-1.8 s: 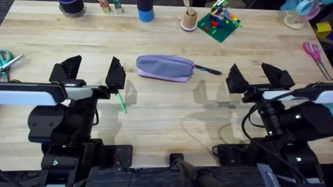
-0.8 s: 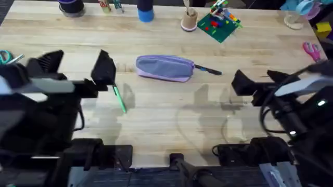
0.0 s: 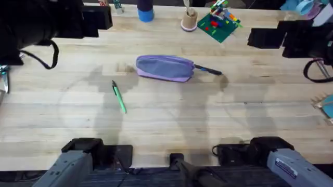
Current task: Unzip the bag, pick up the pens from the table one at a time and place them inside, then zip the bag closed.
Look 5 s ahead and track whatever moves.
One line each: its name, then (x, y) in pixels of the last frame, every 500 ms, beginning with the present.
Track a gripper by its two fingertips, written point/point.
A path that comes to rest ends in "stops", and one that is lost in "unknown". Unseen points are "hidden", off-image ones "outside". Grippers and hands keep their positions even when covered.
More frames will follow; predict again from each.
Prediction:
robot's left gripper: (60, 12)/(100, 13) (90, 14)/(122, 31) (106, 16)/(131, 39) (116, 15)/(135, 44) (127, 20)/(139, 53) (131, 34)/(139, 62) (140, 45)/(144, 68) (147, 52)/(149, 66) (149, 59)/(149, 59) stops
robot's right gripper: (254, 37)/(287, 38) (254, 37)/(286, 38) (253, 38)/(286, 39) (253, 38)/(286, 39) (253, 38)/(286, 39) (253, 38)/(286, 39) (253, 38)/(286, 39) (253, 38)/(286, 39) (252, 38)/(284, 38) (220, 57)/(240, 49) (221, 59)/(241, 46)

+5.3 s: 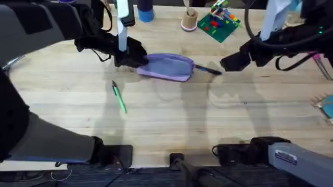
robot's right gripper: (222, 61)/(241, 48) (210, 68)/(220, 50) (202, 74)/(209, 57) (192, 78)/(196, 61) (192, 72)/(193, 66) (192, 67)/(192, 67) (197, 62)/(197, 62) (204, 55)/(204, 55) (204, 72)/(212, 52) (204, 73)/(212, 53) (192, 75)/(198, 58)

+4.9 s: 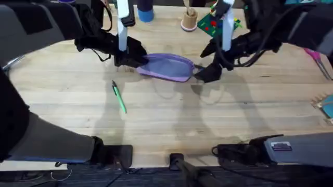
robot's right gripper: (194, 74)/(201, 57) (190, 75)/(193, 63) (192, 68)/(192, 68) (192, 67)/(192, 67) (195, 52)/(195, 52) (193, 52)/(193, 52) (174, 49)/(174, 49) (182, 61)/(190, 39) (200, 71)/(213, 45) (195, 60)/(217, 55) (193, 58)/(216, 59)

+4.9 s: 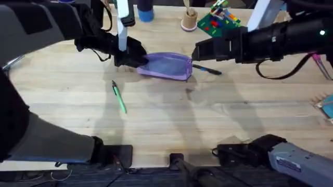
robot's right gripper: (195, 57)/(217, 57) (190, 58)/(212, 59) (179, 58)/(203, 60) (179, 63)/(201, 68) (184, 64)/(194, 66) (190, 65)/(190, 65) (193, 59)/(193, 59) (191, 53)/(191, 53) (172, 53)/(172, 53) (151, 59)/(151, 59) (148, 62)/(151, 63)

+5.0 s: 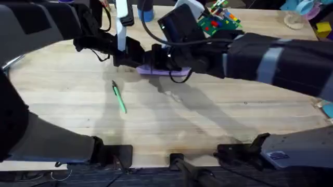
robot's left gripper: (148, 58)/(148, 59) (148, 58)/(148, 58) (148, 52)/(150, 64) (147, 47)/(150, 68) (138, 38)/(143, 65) stops
robot's right gripper: (148, 62)/(151, 63) (167, 53)/(192, 54) (195, 42)/(220, 42) (214, 38)/(240, 35) (209, 46)/(231, 30) (200, 43)/(219, 22) (198, 24)/(198, 24) (186, 33)/(186, 33) (175, 53)/(175, 53) (176, 54)/(176, 54) (171, 63)/(171, 63)

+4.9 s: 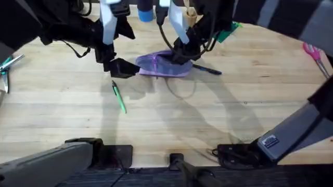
robot's right gripper: (171, 61)/(171, 61) (170, 68)/(171, 57) (170, 73)/(171, 53) (172, 70)/(176, 50) (200, 80)/(205, 57) (203, 79)/(209, 57) (213, 63)/(228, 45) (217, 59)/(233, 44) (210, 62)/(224, 48) (204, 74)/(217, 62) (207, 71)/(213, 66)

